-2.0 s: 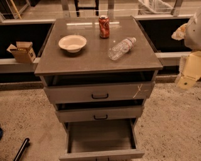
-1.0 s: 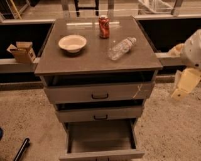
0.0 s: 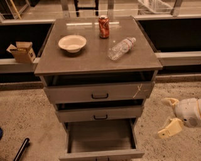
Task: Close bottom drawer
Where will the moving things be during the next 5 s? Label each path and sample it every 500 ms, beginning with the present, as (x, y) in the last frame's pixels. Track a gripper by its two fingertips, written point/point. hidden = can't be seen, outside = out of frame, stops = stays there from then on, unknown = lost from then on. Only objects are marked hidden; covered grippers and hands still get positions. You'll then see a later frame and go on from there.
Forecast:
robot gripper with yellow fingers: (161, 101)/(155, 136) (160, 101)/(152, 136) (150, 112)/(141, 146) (140, 118)/(133, 148) (137, 120)/(130, 148) (138, 120)/(130, 148) (133, 127)/(130, 150) (130, 134)/(128, 147) (127, 142)/(127, 144) (130, 152)/(130, 154) (126, 157)/(126, 159)

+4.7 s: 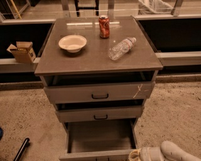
gray drawer with black handle: (101, 141) (101, 141) (101, 139) (101, 137) (101, 136) (101, 134) (101, 132) (101, 130) (101, 130) (101, 129) (100, 125)
robot gripper with yellow fingers: (129, 156)/(129, 158) (125, 158)/(125, 160) (120, 157)/(120, 159) (117, 152)/(117, 154) (116, 151)/(116, 153) (116, 150)/(116, 152) (116, 147)/(116, 149) (115, 144)/(115, 146) (115, 144)/(115, 146) (116, 141)/(115, 149) (121, 134)/(115, 159)

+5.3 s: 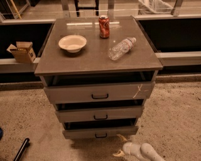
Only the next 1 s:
robot gripper with yellow fingers: (117, 135)/(113, 155) (114, 135)/(113, 149) (114, 132)/(112, 150)

